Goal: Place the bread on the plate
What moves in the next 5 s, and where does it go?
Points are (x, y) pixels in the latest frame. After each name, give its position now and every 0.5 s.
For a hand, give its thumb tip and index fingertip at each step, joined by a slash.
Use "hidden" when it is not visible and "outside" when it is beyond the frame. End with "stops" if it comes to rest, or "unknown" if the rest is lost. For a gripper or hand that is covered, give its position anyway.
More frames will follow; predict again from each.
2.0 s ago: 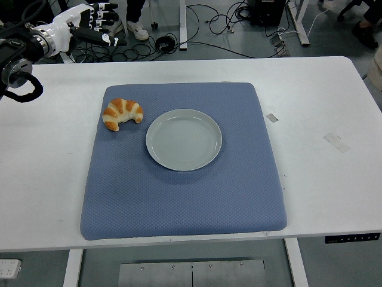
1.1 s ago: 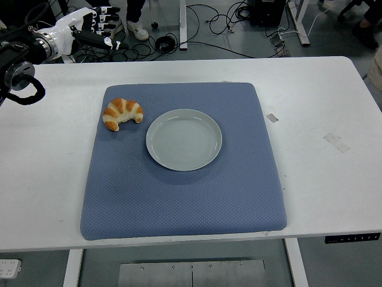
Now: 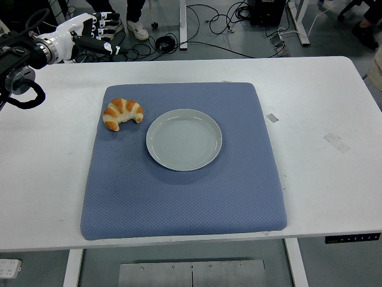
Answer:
white and black robot hand: (128, 52)/(119, 23) (128, 52)/(119, 23) (128, 52)/(119, 23) (127, 58)/(119, 28) (119, 67)/(119, 31) (114, 81)/(119, 45) (118, 104)/(125, 73) (123, 118)/(129, 92) (125, 120)/(131, 100) (127, 113)/(131, 102) (130, 111)/(132, 102)

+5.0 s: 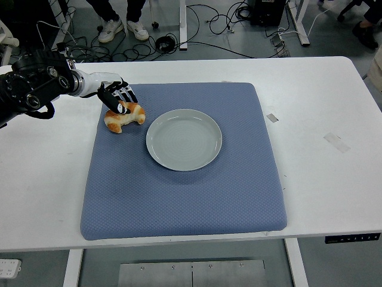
croissant: (124, 115) (134, 102) (166, 101) (175, 115) (176, 126) (178, 133) stops
white and black robot hand: (130, 112)/(132, 103) (139, 98)/(142, 89) (172, 99)/(175, 88) (180, 112)/(185, 102) (182, 124)/(186, 113) (181, 130)/(187, 115) (178, 124)/(187, 99) (172, 88)/(177, 57) (156, 41)/(149, 14) (134, 28)/(123, 5) (125, 23)/(111, 3)

